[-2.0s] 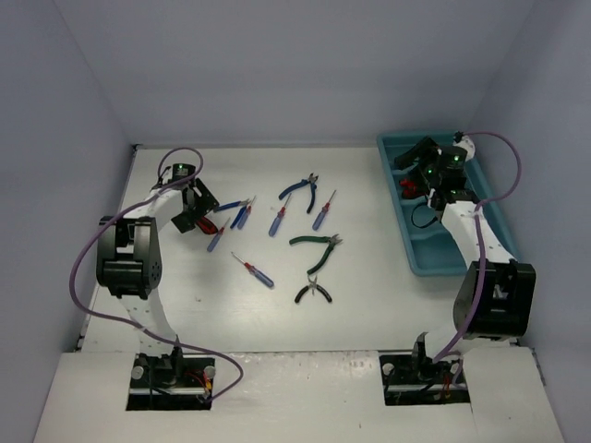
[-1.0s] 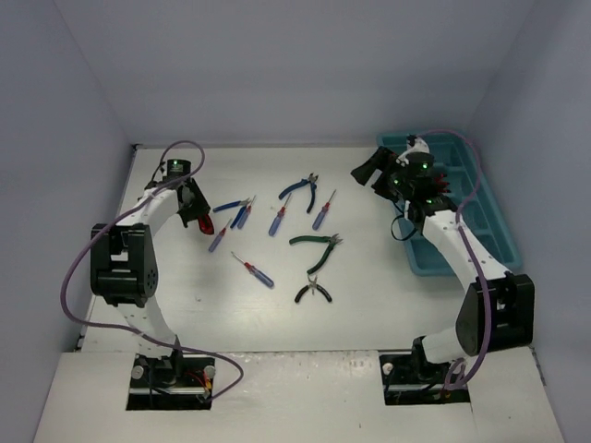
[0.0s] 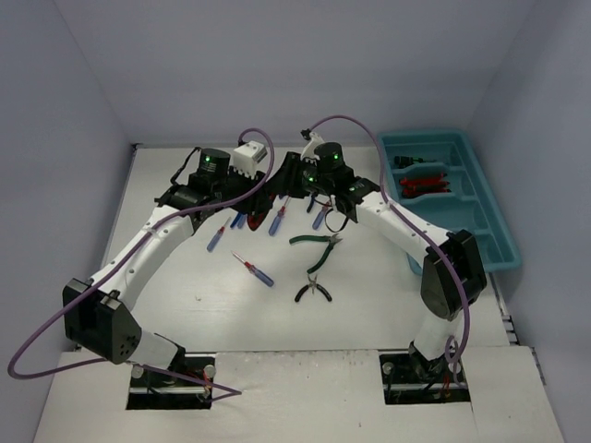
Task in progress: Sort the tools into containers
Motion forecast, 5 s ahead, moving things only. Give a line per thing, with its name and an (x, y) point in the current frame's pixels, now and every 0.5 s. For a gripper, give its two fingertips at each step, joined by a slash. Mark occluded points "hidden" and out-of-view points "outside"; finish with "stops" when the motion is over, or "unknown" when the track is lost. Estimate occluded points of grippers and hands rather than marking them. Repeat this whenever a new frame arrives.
red utility knife: (263, 203) (336, 186) (408, 169) (423, 178) (422, 184) stops
small black pliers: (313, 290) (313, 290) (313, 290) (313, 290) (313, 290) (313, 290) (314, 289) (313, 288) (337, 226) (417, 207) (423, 215)
robot's left gripper: (262, 201)/(270, 205) (250, 194)/(276, 204) (229, 228)/(256, 235) (224, 232)/(252, 238) (222, 231)/(250, 237) (220, 233)/(249, 239) (214, 226)/(244, 232) stops
robot's right gripper: (263, 188)/(272, 189) (303, 172)/(307, 174) (432, 148)/(435, 152) (425, 169)/(434, 182) (449, 142)/(471, 160) (333, 202)/(358, 205) (319, 282)/(341, 279) (321, 291)/(326, 290) (326, 244)/(331, 244) (432, 203)/(435, 207) (425, 215)/(431, 222)

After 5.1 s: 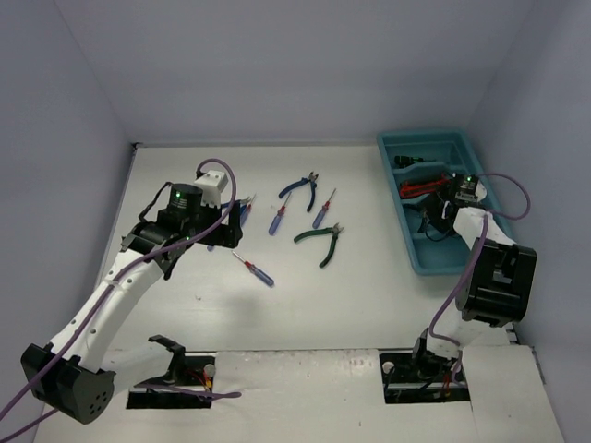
green-handled pliers: (322, 242) (322, 242) (322, 242) (322, 242) (327, 239) (379, 214) (431, 189) (426, 204) (425, 212) stops
robot's left gripper: (210, 228)/(240, 234) (214, 233)/(243, 238) (226, 233)/(254, 236) (225, 235)/(254, 237) (221, 239)/(250, 241) (219, 236)/(248, 238) (216, 238)/(245, 240) stops
robot's right gripper: (421, 209)/(432, 223) (400, 188)/(420, 202) (335, 206)/(358, 212) (325, 244)/(344, 252) (329, 246)/(334, 248) (365, 202)/(370, 204) (439, 197)/(442, 200) (432, 210)/(437, 215) (432, 194)/(449, 209) (360, 167)/(380, 174) (308, 190)/(327, 191)

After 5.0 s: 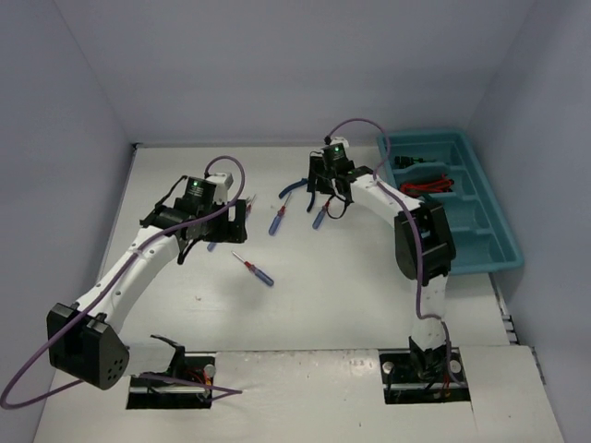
dark blue cutting pliers: (303, 189) (303, 189) (304, 187) (337, 158) (439, 185) (448, 198) (446, 211) (446, 213) hidden hidden hidden
small bright blue pliers: (235, 209) (235, 209) (235, 209) (235, 209) (235, 209) (235, 209) (235, 209) (235, 209) (235, 209) (235, 209) (231, 196)
robot's left gripper: (215, 235)/(245, 236) (208, 241)/(239, 243) (207, 241)/(238, 243) (204, 240)/(235, 242) (204, 237)/(235, 240) (206, 238)/(236, 240) (205, 239)/(236, 242) (211, 217)/(241, 220) (215, 204)/(235, 207) (215, 207)/(230, 210) (220, 209)/(223, 209)
robot's right gripper: (311, 188)/(330, 189) (309, 192)/(321, 192) (310, 193)/(315, 193) (350, 154)/(354, 156) (453, 187)/(457, 190) (454, 207)/(457, 210) (456, 199)/(469, 213) (446, 165)/(462, 179) (398, 187)/(415, 197) (391, 192)/(408, 201) (387, 195)/(404, 204)

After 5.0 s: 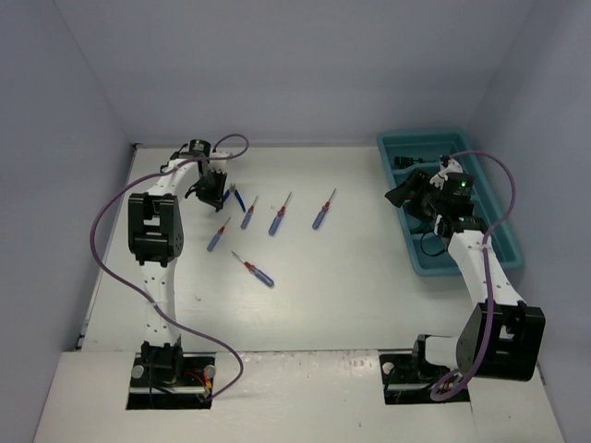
small bright blue pliers: (231, 197) (236, 192) (260, 184) (274, 192) (280, 195) (307, 197) (395, 200) (443, 205) (434, 218) hidden (433, 219)
robot's left gripper: (220, 209)/(223, 209) (218, 205)/(221, 205) (255, 198)/(258, 199) (258, 204)/(261, 205) (259, 208)/(263, 209) (244, 201)/(273, 208) (228, 202)/(259, 208) (219, 214)/(251, 220) (219, 214)/(250, 221) (209, 220)/(241, 224) (168, 222)/(206, 220)
robot's right gripper: (387, 195)/(404, 204) (358, 198)/(376, 203) (301, 200)/(317, 197) (283, 205)/(299, 200) (284, 204)/(289, 203) (303, 200)/(308, 199) (435, 192)/(439, 195) (441, 215)/(443, 219) (437, 198)/(447, 220) (338, 186)/(364, 186) (262, 267)/(281, 252)

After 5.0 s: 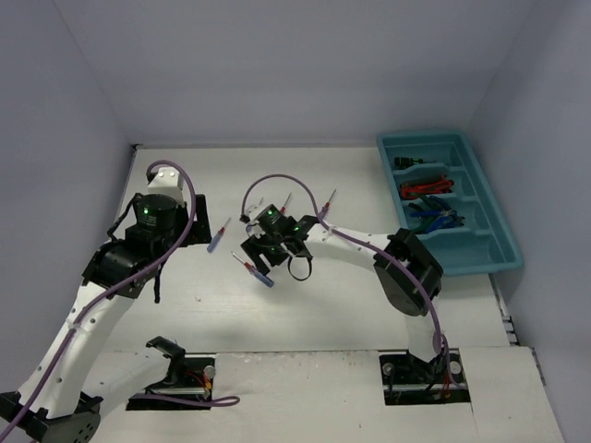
large blue and red screwdriver: (255, 271) (255, 271) (280, 246) (424, 222) (452, 254) (452, 259) stops
blue and red screwdriver: (323, 212) (323, 212) (323, 212) (323, 212) (323, 212) (323, 212) (323, 212) (324, 213) (354, 214) (433, 220) (440, 261)
robot's left gripper: (167, 223)/(206, 221) (160, 233)/(200, 231) (166, 227)/(206, 226) (170, 220)/(210, 220) (173, 221)/(213, 221) (177, 221)/(216, 222) (170, 224)/(210, 224) (170, 228)/(210, 228) (173, 228)/(212, 228) (177, 225)/(216, 226) (179, 223)/(217, 224)
robot's right gripper: (259, 269)/(277, 253) (256, 276)/(264, 268) (281, 248)/(287, 245) (414, 209)/(419, 215) (448, 230)/(458, 254) (380, 180)/(404, 194) (324, 197)/(347, 203) (323, 209)/(331, 211) (341, 198)/(348, 200) (436, 230)/(441, 236) (408, 199)/(426, 213)

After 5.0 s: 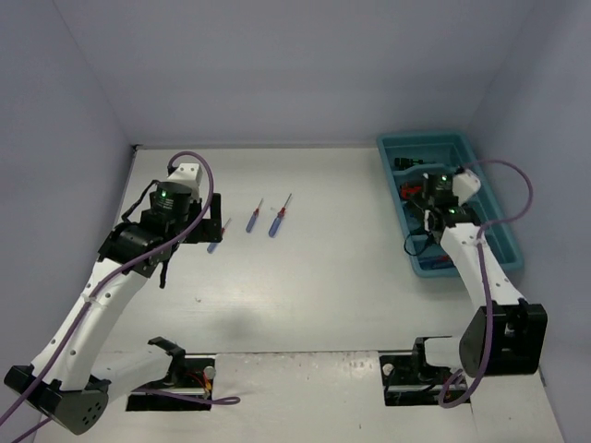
blue and red screwdriver: (279, 217) (279, 217) (279, 217) (300, 226) (372, 242) (440, 256) (440, 256) (440, 256) (440, 256) (440, 256) hidden
small blue and red screwdriver: (254, 217) (254, 217) (254, 217) (254, 217) (254, 217) (254, 217) (254, 217) (254, 217) (261, 217) (297, 220) (331, 218)
robot's left gripper: (179, 223)/(217, 224) (173, 226)/(212, 226) (169, 238)/(208, 237) (168, 239)/(208, 239) (174, 237)/(213, 237) (182, 231)/(219, 232) (185, 230)/(222, 232) (175, 230)/(214, 230) (173, 234)/(212, 235) (176, 236)/(214, 237) (185, 241)/(222, 243)
robot's right gripper: (415, 205)/(432, 220) (306, 192)/(326, 195) (274, 211)/(291, 212) (291, 220)/(298, 220) (380, 196)/(387, 200) (440, 229)/(450, 239) (362, 186)/(378, 192) (255, 204)/(271, 202) (248, 216)/(263, 215) (283, 221)/(288, 221) (376, 194)/(381, 197)

